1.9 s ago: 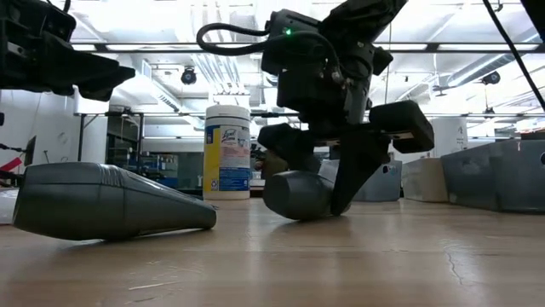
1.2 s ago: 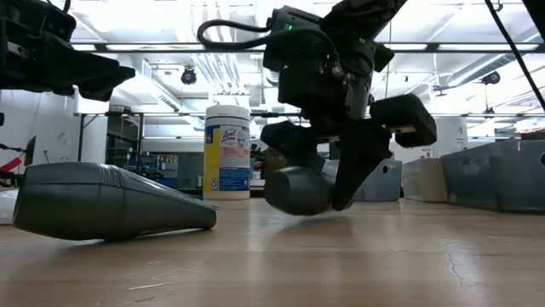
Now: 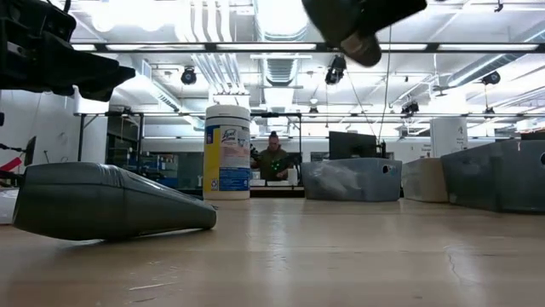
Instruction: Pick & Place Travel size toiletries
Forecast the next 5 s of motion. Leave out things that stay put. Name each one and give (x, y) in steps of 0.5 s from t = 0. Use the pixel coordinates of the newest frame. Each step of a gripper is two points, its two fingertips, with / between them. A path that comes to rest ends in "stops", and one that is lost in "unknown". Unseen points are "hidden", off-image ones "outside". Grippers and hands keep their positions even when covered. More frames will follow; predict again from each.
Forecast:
small dark gray bottle: (341, 21) (367, 17) (403, 40) (432, 67) (460, 90) (479, 108) (492, 124) (502, 141) (502, 158) hidden hidden
robot's right gripper: (363, 33)/(335, 44) (386, 19)/(361, 35) (417, 44)/(398, 59) (440, 70)/(428, 83) (472, 95)/(465, 109) (484, 112)/(491, 121) (495, 122)/(512, 128) (503, 144)/(522, 146) (500, 159)/(520, 157) (495, 178)/(512, 173) (495, 186)/(514, 179)

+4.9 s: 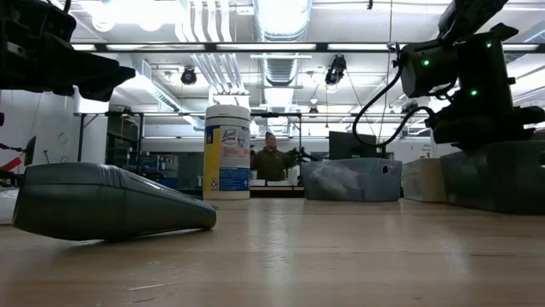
robot's right gripper: (495, 186)/(513, 179) (495, 181)/(516, 175) (489, 168)/(514, 167) (495, 153)/(521, 159) (478, 141)/(495, 154) (420, 115)/(433, 138) (379, 112)/(388, 137) (359, 104)/(361, 133) (292, 64)/(270, 94) (183, 115)/(173, 124) (167, 138)/(160, 144)

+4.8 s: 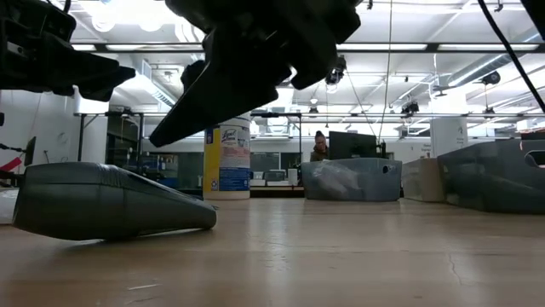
tapered gray toiletry bottle: (109, 203) (109, 203) (66, 203) (68, 203) (66, 203) (63, 203) (65, 203) (66, 203) (66, 203) (66, 203) (73, 204)
robot's left gripper: (134, 88)/(118, 83) (134, 88)/(118, 83) (134, 88)/(118, 83) (134, 88)/(118, 84) (134, 89)/(118, 84) (135, 86)/(120, 80) (136, 87)/(122, 77) (126, 116)/(108, 107) (98, 130)/(63, 121) (63, 200)/(8, 204) (104, 221)/(39, 234)
robot's right gripper: (166, 136)/(158, 141) (166, 163)/(160, 165) (162, 198)/(154, 193) (169, 194)/(154, 186) (262, 173)/(237, 176) (353, 87)/(327, 103) (420, 104)/(397, 116) (413, 103)/(398, 113) (409, 105)/(400, 110) stops

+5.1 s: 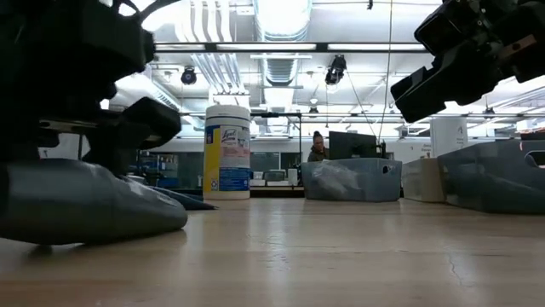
tapered gray toiletry bottle: (75, 204) (186, 206) (250, 206) (250, 206) (257, 207) (350, 204) (318, 206) (325, 206) (323, 206) stops
robot's left gripper: (113, 219)/(49, 232) (213, 185)/(176, 186) (264, 156)/(246, 151) (129, 108)/(9, 79) (141, 238)/(21, 238) (282, 188)/(246, 189) (304, 164)/(293, 170) (225, 95)/(207, 91) (158, 106)/(134, 94) (154, 97)/(131, 87) (156, 82)/(135, 72)
robot's right gripper: (408, 102)/(398, 107) (411, 101)/(396, 109) (412, 100)/(394, 109) (414, 99)/(393, 110) (411, 100)/(395, 109) (408, 102)/(398, 107) (405, 104)/(401, 106) (406, 101)/(398, 105) (408, 98)/(395, 105) (391, 61)/(376, 74) (399, 13)/(362, 34)

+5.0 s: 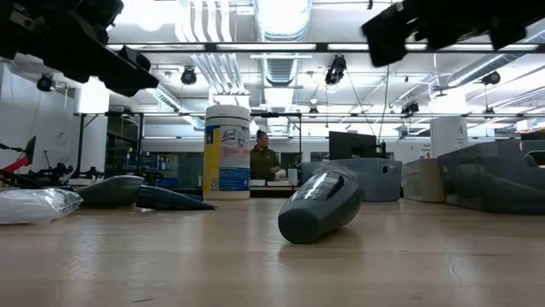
tapered gray toiletry bottle: (320, 206) (320, 206) (320, 206) (319, 206) (314, 204) (313, 202) (333, 195) (348, 150) (374, 90) (404, 88) (436, 100)
robot's left gripper: (156, 82)/(135, 72) (157, 70)/(140, 61) (153, 89)/(135, 81) (151, 94)/(133, 85) stops
robot's right gripper: (399, 13)/(362, 34) (344, 67)/(300, 83) (350, 124)/(285, 134) (371, 194)/(313, 188) (360, 210)/(314, 199) (355, 208)/(314, 199) (382, 207)/(340, 203) (388, 155)/(352, 160) (413, 92)/(382, 103) (427, 79)/(412, 95) (447, 97)/(447, 113)

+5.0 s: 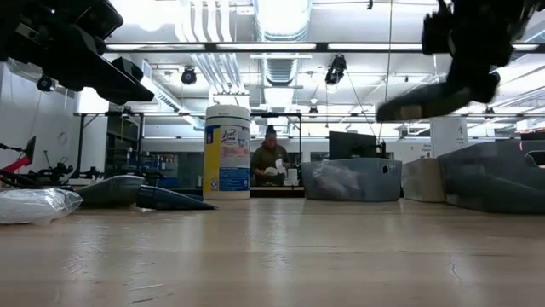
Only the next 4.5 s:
tapered gray toiletry bottle: (436, 100) (476, 96) (515, 92) (520, 102) (528, 123) (536, 144) (541, 156) hidden hidden hidden
robot's right gripper: (447, 97)/(447, 113) (490, 76)/(498, 96) (532, 75)/outside (537, 87)/outside (540, 113)/outside (530, 137)/outside (522, 143)/outside (516, 143)/outside (464, 97)/(496, 106) (373, 67)/(388, 82)

